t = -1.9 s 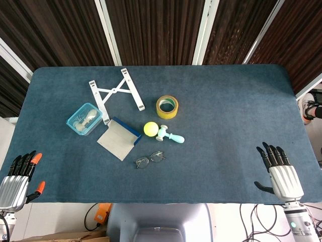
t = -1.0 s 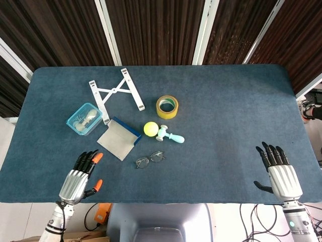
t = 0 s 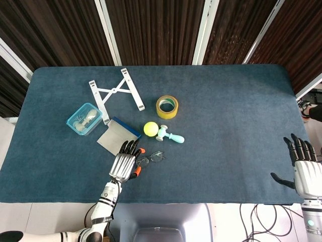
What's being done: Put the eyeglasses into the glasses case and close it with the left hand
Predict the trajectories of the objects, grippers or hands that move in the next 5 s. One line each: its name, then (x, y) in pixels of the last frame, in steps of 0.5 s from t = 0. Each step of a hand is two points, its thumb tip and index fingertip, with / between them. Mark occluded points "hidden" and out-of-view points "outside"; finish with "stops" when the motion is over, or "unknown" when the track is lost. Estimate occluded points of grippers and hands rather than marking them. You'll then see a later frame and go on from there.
wire-frame eyeglasses: (150, 160) (150, 160) (150, 160) (150, 159) (148, 158) (148, 158) (147, 158) (141, 157) (122, 138) (112, 128) (112, 127)
left robot hand: (139, 168)/(144, 151) (143, 171)/(147, 152) (145, 168)/(149, 147) (144, 167)/(148, 147) (140, 163)/(143, 144) (143, 160)/(146, 147) (144, 159)/(147, 151) (139, 155)/(141, 150) (122, 137)/(123, 132) (112, 126)/(113, 121) (112, 126)/(114, 120)

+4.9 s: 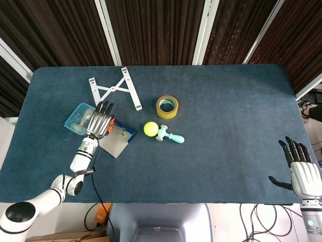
wire-frame eyeglasses: (112, 127) (115, 129) (118, 131) (119, 132) (119, 132) (119, 132) (119, 132) (119, 132) (119, 132) (120, 131) (121, 130)
left robot hand: (111, 126)/(113, 120) (116, 128)/(118, 123) (119, 129)/(121, 124) (119, 130)/(123, 121) (121, 132)/(126, 117) (103, 147)/(109, 130) (103, 151)/(109, 134) (104, 153)/(110, 137) (105, 153)/(112, 136) (106, 150)/(112, 133) (108, 146)/(111, 133)
right robot hand: (269, 177)/(279, 141) (269, 177)/(280, 141) (270, 177)/(280, 141) (270, 177)/(280, 141) (269, 178)/(278, 142) (266, 180)/(274, 144) (264, 181)/(271, 145) stops

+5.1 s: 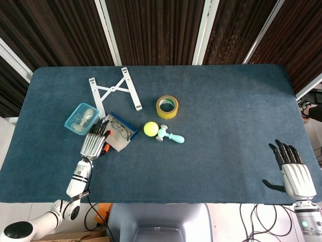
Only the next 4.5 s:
wire-frame eyeglasses: (121, 130) (121, 130) (120, 131) (113, 138) (108, 145) (107, 145) hidden hidden hidden hidden
blue folding glasses case: (117, 132) (118, 131) (117, 132) (110, 138) (105, 144) stops
left robot hand: (108, 145)/(111, 133) (109, 143)/(111, 135) (109, 143)/(111, 136) (102, 148)/(103, 141) (98, 152)/(100, 147) (102, 148)/(104, 141) (105, 143)/(107, 137) (106, 140)/(108, 131) (105, 138)/(108, 117) (59, 172)/(59, 146)
right robot hand: (263, 180)/(269, 144) (263, 180)/(269, 144) (263, 180)/(269, 144) (262, 181)/(267, 145) (260, 182)/(265, 146) (261, 182)/(266, 145) (261, 181)/(267, 145) (262, 181)/(267, 145) (262, 181)/(268, 145) (259, 183)/(262, 147)

